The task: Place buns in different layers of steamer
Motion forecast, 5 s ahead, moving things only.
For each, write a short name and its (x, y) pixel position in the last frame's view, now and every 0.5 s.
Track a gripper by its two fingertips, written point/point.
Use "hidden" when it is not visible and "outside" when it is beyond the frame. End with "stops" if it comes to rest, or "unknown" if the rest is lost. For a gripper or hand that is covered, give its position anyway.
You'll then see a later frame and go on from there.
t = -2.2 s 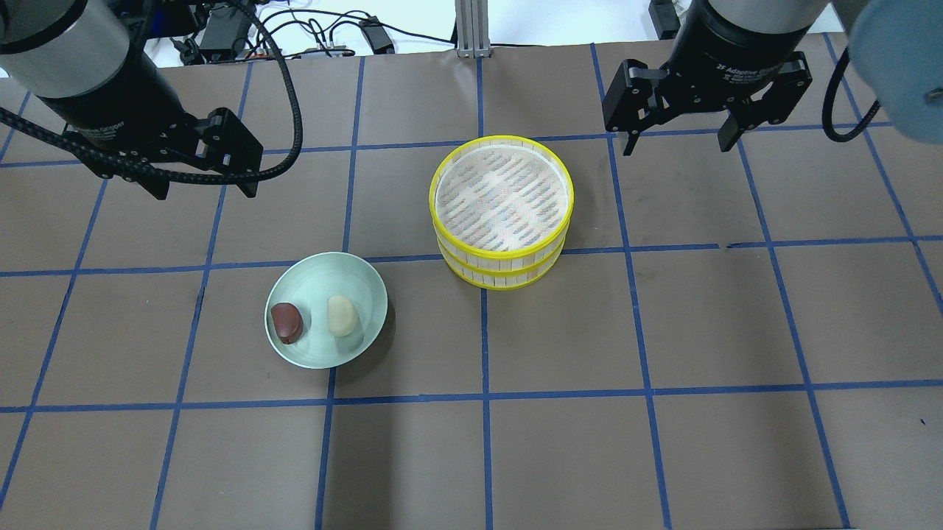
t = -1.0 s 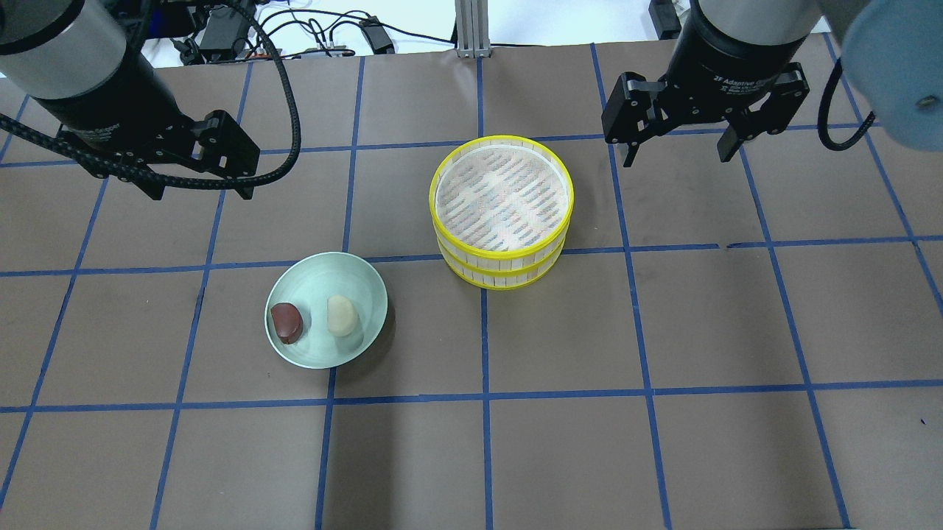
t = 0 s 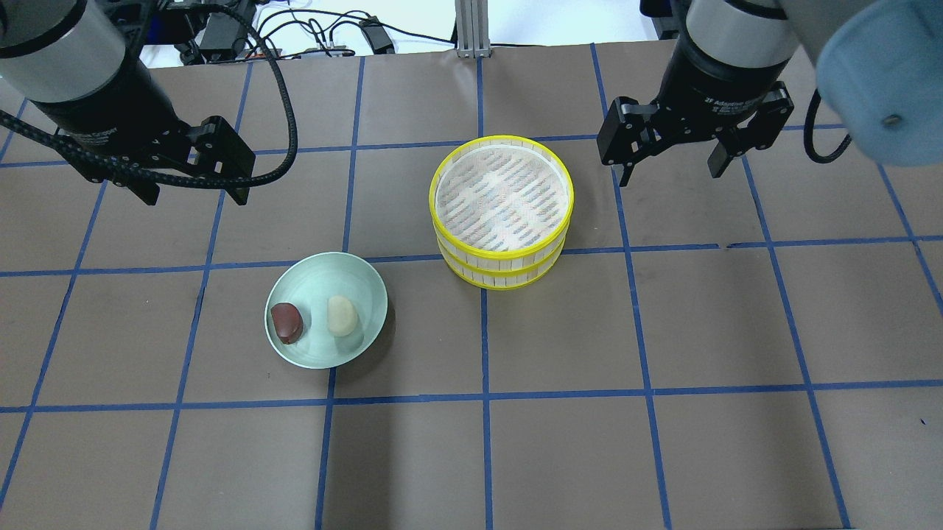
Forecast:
yellow-rimmed steamer tier: (501, 203) (501, 203) (501, 203) (507, 202) (525, 193) (621, 190) (723, 204) (737, 212) (738, 200) stops
white bun: (342, 315) (342, 315) (342, 315) (342, 315) (342, 315) (342, 315) (342, 315) (342, 315) (343, 302) (357, 261) (389, 221)
robot's left gripper: (158, 200)/(241, 199) (159, 216)/(240, 215) (190, 228)/(263, 225) (258, 245)/(319, 236) (274, 264)/(330, 256) (288, 287)/(341, 279) (308, 295)/(359, 282) (318, 309)/(364, 295) (339, 305)/(350, 301) (353, 252)/(360, 249) (404, 183)/(409, 180)
robot's right gripper: (610, 185)/(688, 179) (563, 179)/(624, 176) (543, 194)/(594, 193) (568, 198)/(582, 198) (597, 181)/(602, 180) (724, 163)/(730, 162) (803, 180)/(808, 179) (821, 181)/(827, 180) (822, 172)/(828, 171) stops

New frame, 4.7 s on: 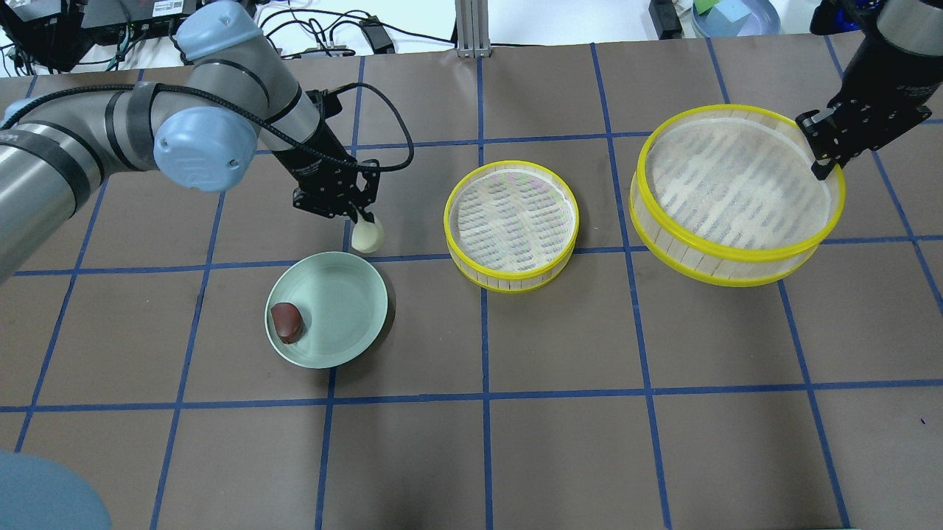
yellow-rimmed steamer tier: (737, 194) (737, 194) (737, 194) (737, 194) (710, 192) (638, 186) (560, 186) (521, 197) (515, 200) stops
white bun: (367, 234) (411, 209) (455, 185) (494, 181) (513, 203) (508, 203) hidden hidden hidden hidden hidden
robot's left gripper: (371, 214)/(378, 212) (433, 168)/(438, 165) (470, 160)/(474, 156) (470, 176)/(491, 156) (437, 174)/(480, 135) (355, 185)/(409, 160) (259, 215)/(322, 206) (215, 261)/(276, 251) (222, 288)/(281, 277) (236, 298)/(294, 286) (246, 307)/(301, 292)
robot's right gripper: (819, 174)/(825, 173) (820, 172)/(826, 171) (819, 172)/(824, 171) (818, 172)/(824, 171) (816, 173)/(822, 172) (744, 164)/(750, 163) (631, 168)/(636, 167) (590, 182)/(595, 181) (583, 186)/(587, 185) stops

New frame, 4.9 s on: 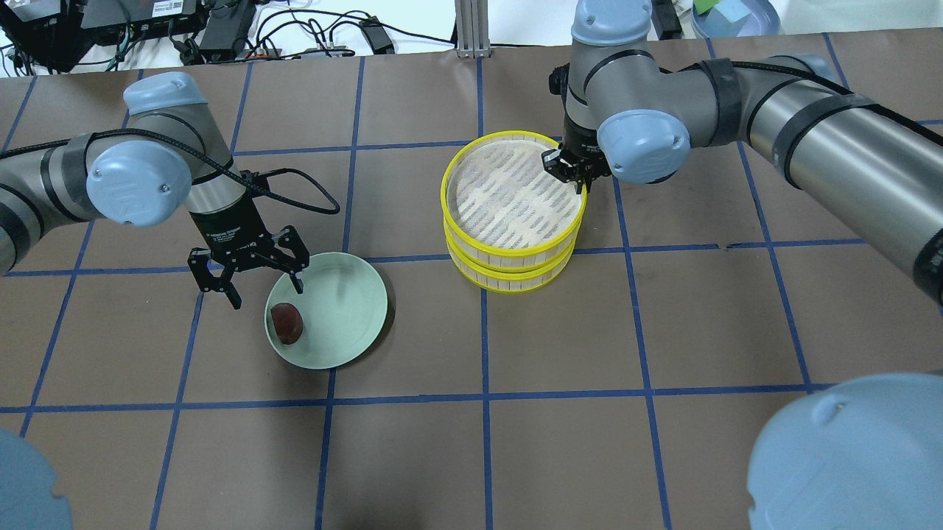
brown bun: (286, 322) (286, 322) (286, 322) (286, 322) (289, 307) (292, 290) (347, 242) (421, 180) (450, 174) (470, 179) (471, 196)
robot's left gripper: (244, 306)/(300, 291) (253, 308)/(305, 293) (263, 310)/(309, 297) (266, 311)/(308, 299) (283, 302)/(290, 300) (300, 256)/(305, 255) (359, 199)/(362, 197) (421, 162)/(424, 159) (451, 160)/(453, 156) (464, 163)/(469, 154) (430, 178)/(461, 127)
robot's right gripper: (580, 186)/(585, 185) (576, 187)/(581, 187) (578, 190)/(583, 189) (579, 194)/(584, 193) (576, 189)/(590, 187) (577, 160)/(641, 153) (604, 131)/(682, 123) (615, 152)/(693, 144) (622, 171)/(701, 165) stops

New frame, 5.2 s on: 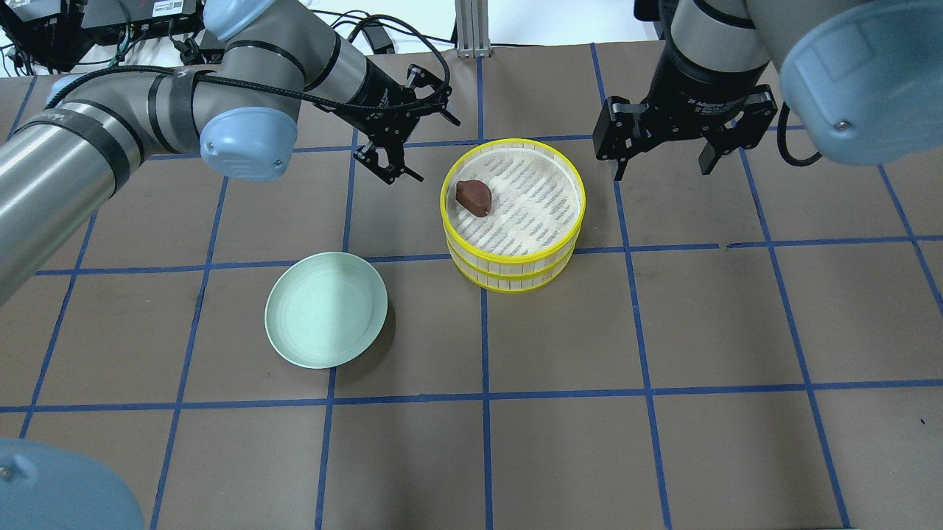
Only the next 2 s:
robot's left gripper: (414, 174)/(449, 125) (325, 176)/(383, 150) (244, 186)/(316, 177) (221, 187)/(301, 177) (225, 190)/(306, 179)

